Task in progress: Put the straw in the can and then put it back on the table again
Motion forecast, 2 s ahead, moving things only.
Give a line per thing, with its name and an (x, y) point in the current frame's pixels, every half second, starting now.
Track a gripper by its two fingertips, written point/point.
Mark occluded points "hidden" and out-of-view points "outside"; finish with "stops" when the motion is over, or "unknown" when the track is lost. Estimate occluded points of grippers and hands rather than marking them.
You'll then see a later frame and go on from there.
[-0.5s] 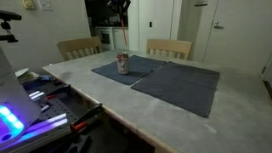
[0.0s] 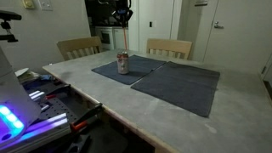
orange straw: (125, 39) (128, 43) (127, 44) (130, 53) (133, 64)
gripper: (123, 27)/(125, 27) (126, 33)/(127, 33) (126, 37)/(127, 37) (122, 36)/(130, 35) (117, 27)/(130, 26)

